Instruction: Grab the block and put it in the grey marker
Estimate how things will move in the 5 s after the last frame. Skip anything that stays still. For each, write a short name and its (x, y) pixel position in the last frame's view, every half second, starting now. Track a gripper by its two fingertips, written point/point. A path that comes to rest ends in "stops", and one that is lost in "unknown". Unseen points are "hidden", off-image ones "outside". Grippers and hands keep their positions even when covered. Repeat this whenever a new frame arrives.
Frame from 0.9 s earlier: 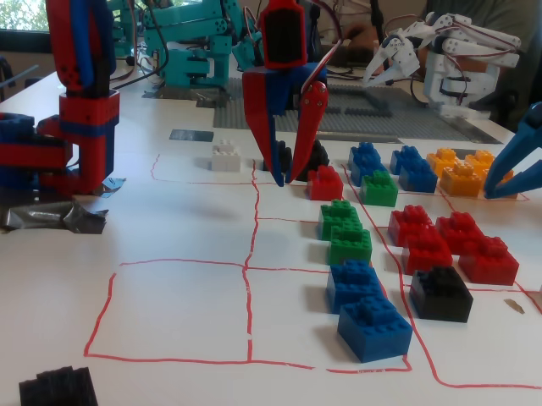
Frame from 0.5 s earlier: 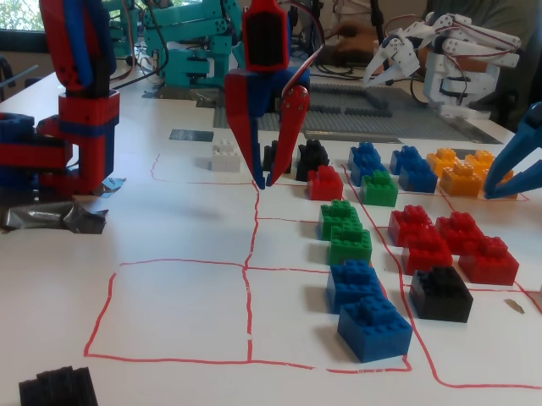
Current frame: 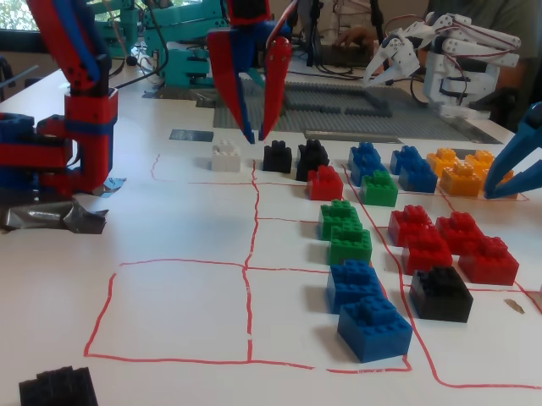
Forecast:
white block: (226, 156) (226, 156) (226, 156) (226, 156) (226, 156) (225, 156) (231, 139) (223, 98) (195, 99) (186, 121) (185, 127)
left gripper: (252, 144)/(260, 140) (217, 119)/(252, 116) (206, 141)/(257, 140) (207, 151)/(257, 153) (203, 156)/(252, 159) (206, 161)/(245, 163) (214, 147)/(247, 148) (208, 108)/(237, 101) (189, 111)/(204, 100) (183, 132)/(194, 121) (180, 129)/(194, 121)

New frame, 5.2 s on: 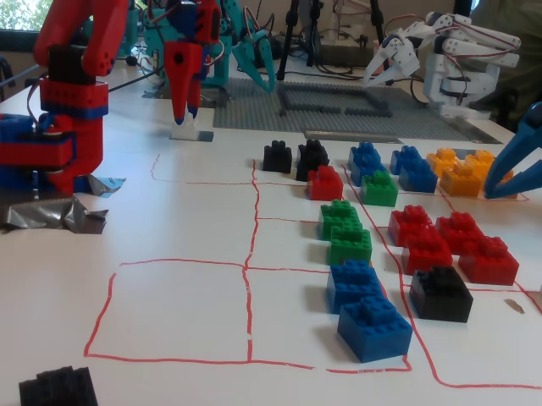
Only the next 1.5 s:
left gripper: (180, 124)/(194, 118) (197, 78)/(203, 74) (250, 52)/(255, 50) (294, 56)/(301, 53)

